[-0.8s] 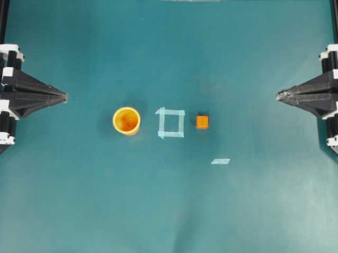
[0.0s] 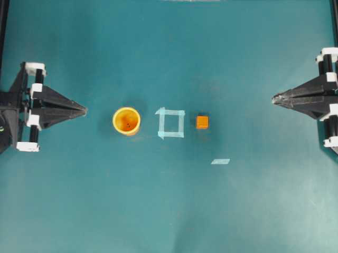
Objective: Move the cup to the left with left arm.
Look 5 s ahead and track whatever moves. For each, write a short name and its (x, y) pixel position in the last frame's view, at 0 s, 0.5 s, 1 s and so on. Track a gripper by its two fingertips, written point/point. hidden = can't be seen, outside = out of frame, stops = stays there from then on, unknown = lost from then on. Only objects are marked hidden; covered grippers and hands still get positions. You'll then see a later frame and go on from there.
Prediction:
orange cup: (127, 121) (127, 121) (127, 121) (130, 119) (132, 118) (137, 116) (127, 115) (110, 116) (87, 118) (71, 120) (57, 125)
robot's left gripper: (94, 107)/(93, 117) (108, 107)/(106, 137) (125, 111)/(124, 140) (141, 109)/(141, 139) (152, 109)/(153, 139) (156, 109)/(157, 136) (150, 109)/(151, 135) (127, 107)/(127, 133) (107, 109)/(106, 135) (90, 110)/(87, 137) (81, 117)/(76, 144)

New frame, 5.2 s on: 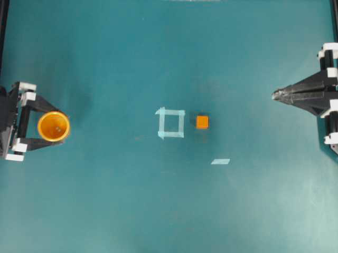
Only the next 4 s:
orange cup: (54, 126) (50, 125) (51, 119) stops
robot's left gripper: (77, 118)/(72, 146) (73, 117)/(68, 144) (73, 111)/(70, 138) stops

